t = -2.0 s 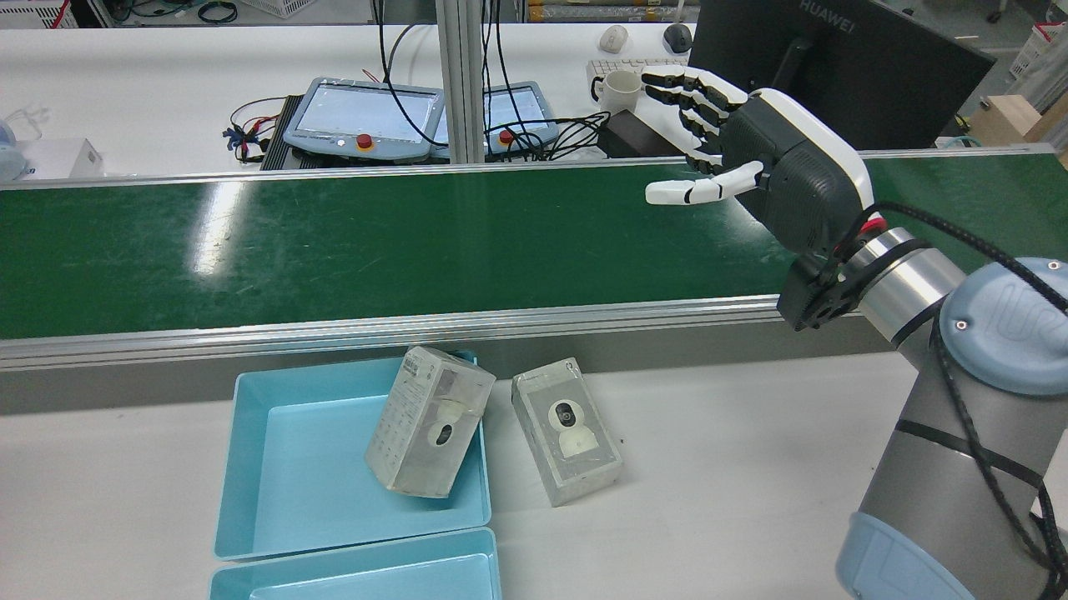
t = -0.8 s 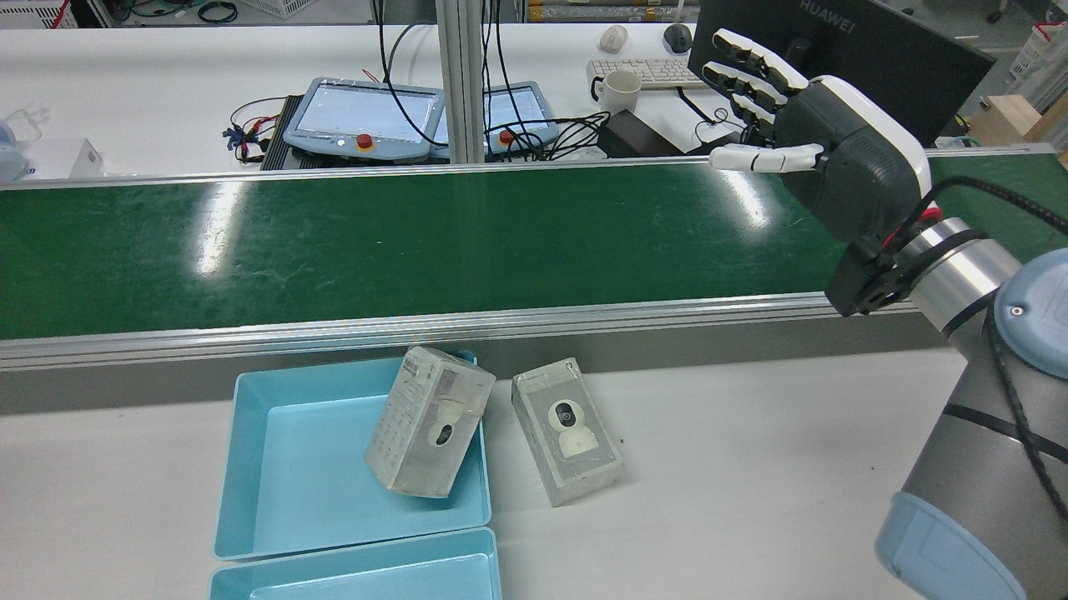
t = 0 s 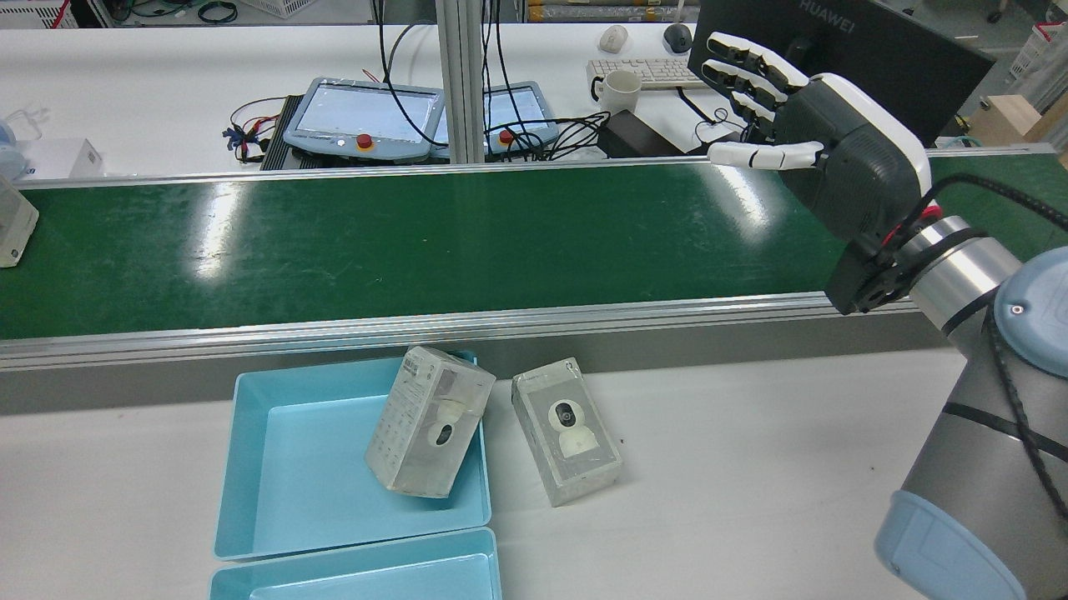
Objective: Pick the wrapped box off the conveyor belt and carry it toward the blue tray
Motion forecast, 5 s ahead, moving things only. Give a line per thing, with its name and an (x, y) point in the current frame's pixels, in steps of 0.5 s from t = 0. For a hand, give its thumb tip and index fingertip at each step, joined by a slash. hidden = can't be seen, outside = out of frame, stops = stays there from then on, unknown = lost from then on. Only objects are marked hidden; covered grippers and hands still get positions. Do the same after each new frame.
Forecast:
plastic-wrapped white box: (3, 212) (13, 199) (32, 194) (51, 190) (72, 187) (100, 186) (129, 185) (165, 183) (201, 182) (234, 180) (268, 179)
five-fingered robot hand: (711, 152)/(709, 38) (704, 155)/(704, 42) (697, 156)/(697, 44) (689, 156)/(689, 46) (678, 155)/(678, 48) (637, 139)/(638, 49) (600, 125)/(602, 50) (614, 121)/(613, 54) (628, 118)/(624, 58) (631, 123)/(627, 61) (634, 126)/(632, 65)

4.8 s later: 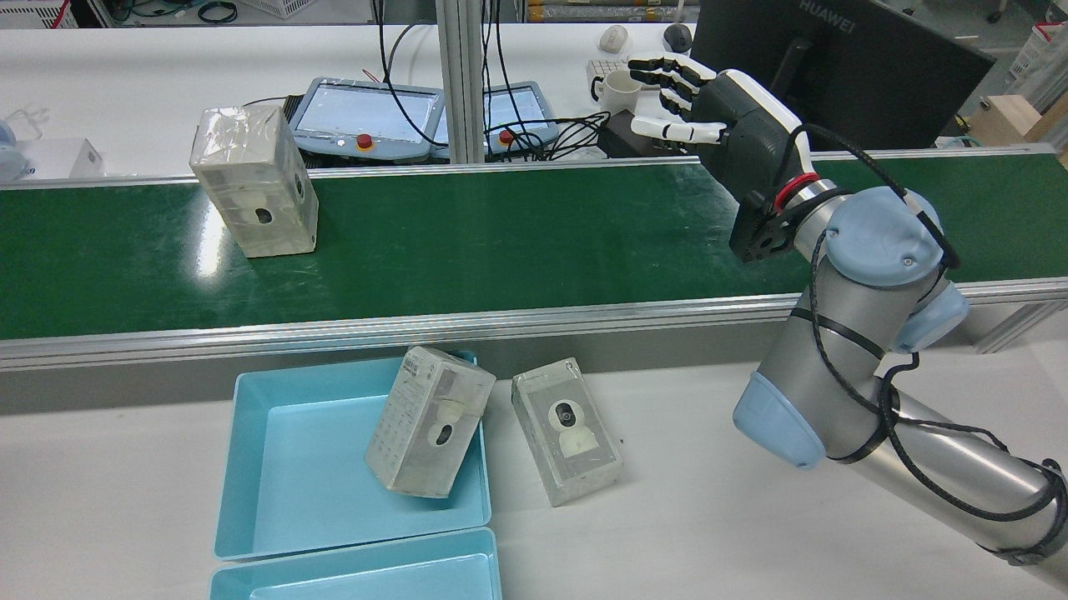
plastic-wrapped white box: (255, 180) (288, 178) (318, 177) (349, 176) (379, 175) (412, 173) (445, 172) (476, 171) (508, 170) (538, 170) (565, 169)
five-fingered robot hand: (632, 125)/(629, 63) (637, 128)/(636, 67) (629, 131)/(628, 62) (621, 133)/(621, 57) (613, 136)/(613, 54) (607, 141)/(607, 62) (600, 146)/(600, 69) (593, 149)/(593, 74) (590, 151)/(590, 76) (589, 154)/(590, 81) (589, 159)/(592, 89)

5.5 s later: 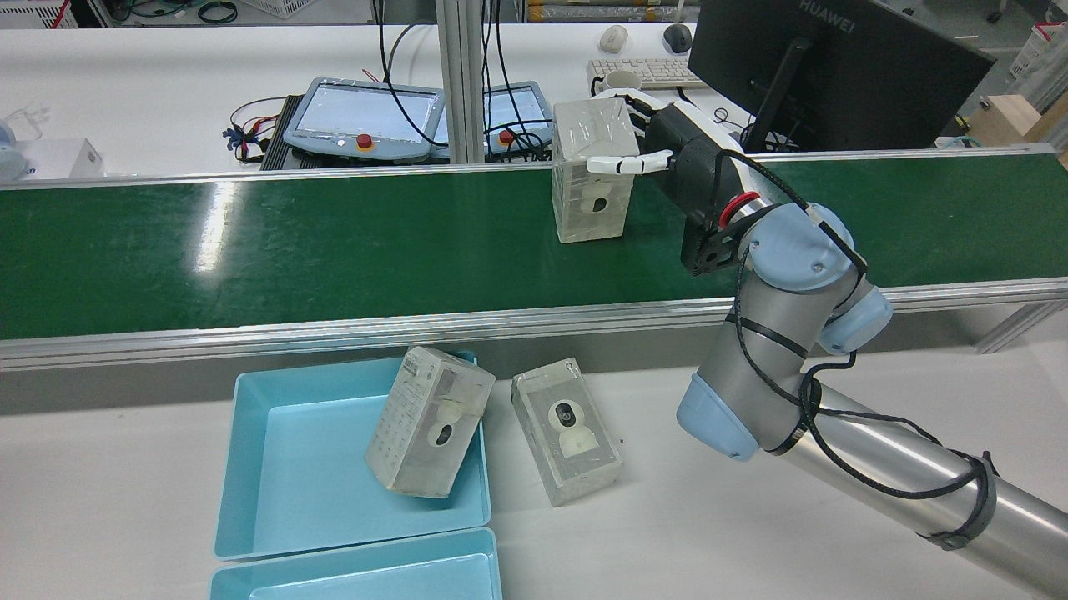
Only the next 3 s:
plastic-wrapped white box: (594, 168) (586, 172) (536, 167) (414, 282) (360, 370) (311, 456) (285, 500)
five-fingered robot hand: (589, 163)/(594, 97) (597, 126)/(592, 93) (569, 99)/(549, 77) (444, 223)/(419, 175) (400, 299)/(381, 207) (362, 371)/(350, 234) (342, 408)/(334, 248)

